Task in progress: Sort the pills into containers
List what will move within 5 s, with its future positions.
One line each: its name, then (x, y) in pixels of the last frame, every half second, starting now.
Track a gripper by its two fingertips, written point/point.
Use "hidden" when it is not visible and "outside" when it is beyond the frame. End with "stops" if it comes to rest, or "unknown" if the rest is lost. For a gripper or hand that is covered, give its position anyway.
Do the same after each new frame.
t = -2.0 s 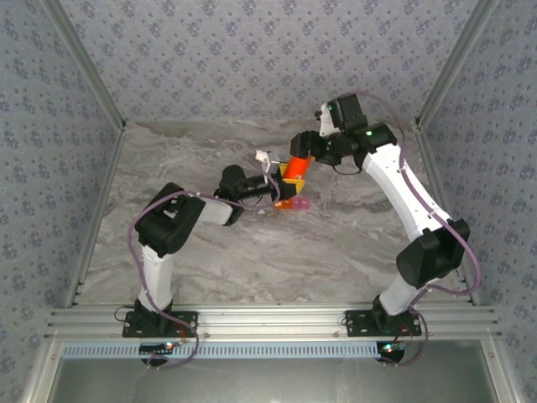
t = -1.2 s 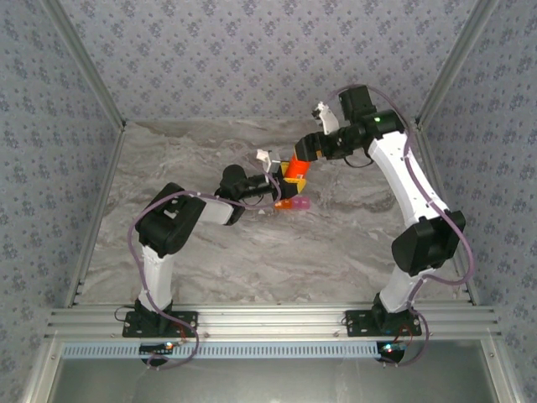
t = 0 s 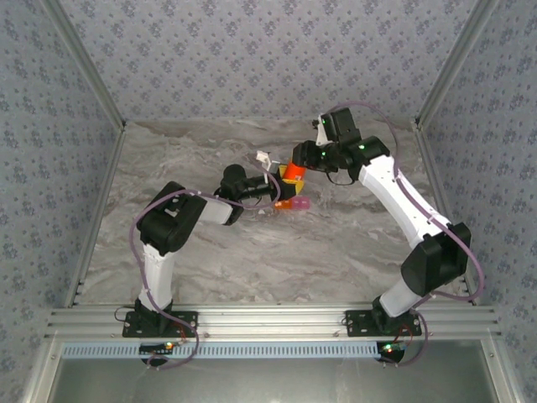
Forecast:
robot's right gripper: (294, 159)/(307, 162) (298, 142)/(319, 147) (296, 152)/(315, 153) (295, 157)/(310, 156) (296, 158)/(307, 157) (296, 166)/(307, 170) (294, 160)/(308, 167) (300, 140)/(321, 150) (297, 152)/(314, 148) (295, 157)/(309, 154) (296, 159)/(308, 156)

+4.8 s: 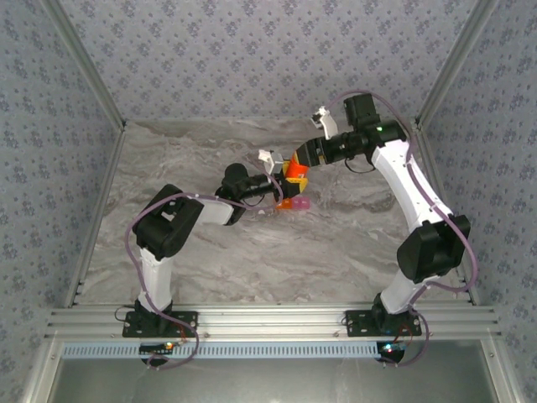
orange pill bottle: (296, 169) (296, 168) (292, 180) (295, 172) stops
robot's left gripper: (302, 168)/(306, 179) (301, 168)/(306, 179) (295, 180)/(302, 190) (295, 174)/(303, 185) (298, 170)/(304, 181) (300, 169)/(305, 180) (300, 170)/(305, 181) (294, 177)/(301, 187) (295, 173)/(302, 183) (297, 171)/(304, 182) (299, 169)/(304, 180)
robot's right gripper: (295, 159)/(308, 155) (297, 159)/(306, 157) (293, 168)/(304, 171) (294, 159)/(310, 166) (297, 140)/(317, 140) (294, 159)/(310, 154) (295, 159)/(306, 156) (291, 164)/(303, 165) (289, 156)/(308, 162) (293, 146)/(313, 144) (291, 160)/(307, 156)

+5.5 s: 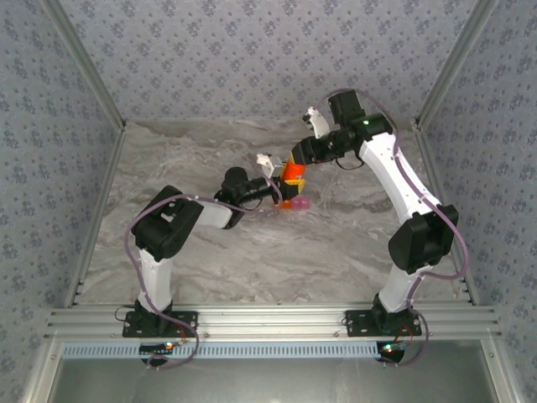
robot's right gripper: (293, 160)/(303, 158) (291, 167)/(303, 170) (292, 158)/(310, 167) (300, 138)/(320, 138) (292, 158)/(308, 153) (293, 160)/(305, 156) (290, 160)/(302, 160) (289, 162)/(301, 166) (296, 144)/(318, 152) (291, 153)/(308, 148) (291, 158)/(306, 153)

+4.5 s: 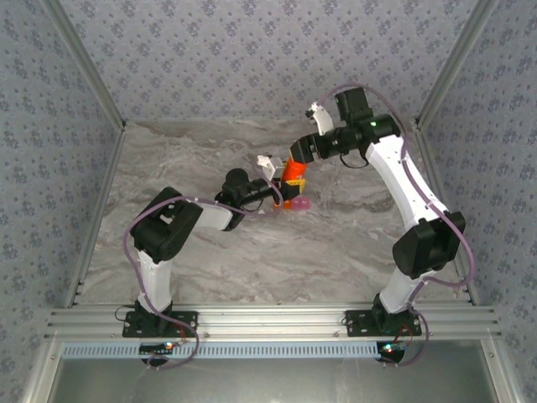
robot's right gripper: (291, 155)/(308, 150) (291, 158)/(305, 153) (291, 158)/(304, 154) (293, 159)/(302, 155) (289, 161)/(301, 162) (286, 156)/(304, 160) (295, 143)/(315, 140) (297, 156)/(314, 149) (296, 160)/(311, 154) (296, 161)/(308, 157) (292, 165)/(304, 164)

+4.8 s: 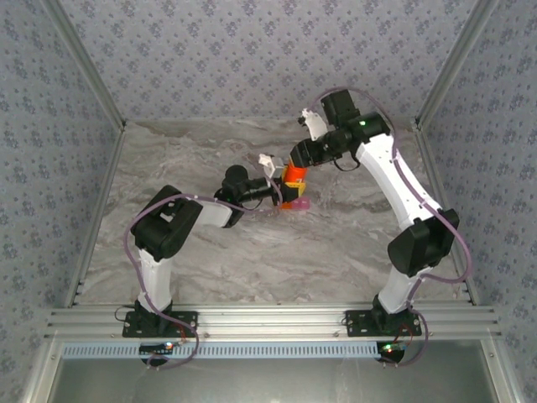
orange pill bottle: (294, 173) (294, 170) (294, 168) (294, 167) (294, 168) (294, 168) (294, 171) (295, 175) (321, 177) (337, 181) (339, 185)
robot's left gripper: (300, 173)/(305, 184) (294, 178)/(300, 187) (297, 169)/(303, 179) (299, 168)/(305, 179) (300, 168)/(305, 179) (300, 168)/(305, 179) (300, 172)/(305, 183) (299, 174)/(304, 184) (295, 164)/(307, 184) (276, 146)/(296, 162) (254, 148)/(279, 153)
robot's right gripper: (293, 162)/(305, 159) (291, 165)/(304, 167) (297, 143)/(318, 148) (301, 143)/(322, 141) (291, 157)/(309, 152) (291, 160)/(304, 156) (292, 162)/(303, 161) (292, 163)/(304, 164) (313, 155)/(324, 157) (341, 169)/(352, 172) (342, 169)/(354, 172)

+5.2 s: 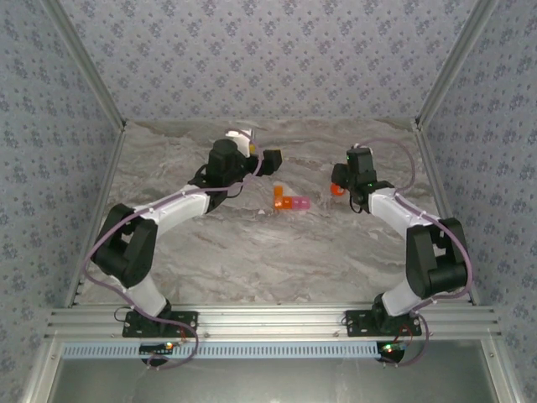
robot's left gripper: (255, 148)/(279, 151) (255, 155)/(277, 151) (264, 160)/(265, 160) (271, 170)/(271, 170) (273, 179)/(273, 179) (278, 182)/(278, 182) (281, 191)/(281, 191) (283, 195)/(283, 195) (281, 201)/(281, 201) stops
robot's right gripper: (339, 171)/(353, 174) (331, 166)/(353, 171) (303, 156)/(323, 158) (292, 191)/(311, 191) (294, 201)/(313, 200) stops

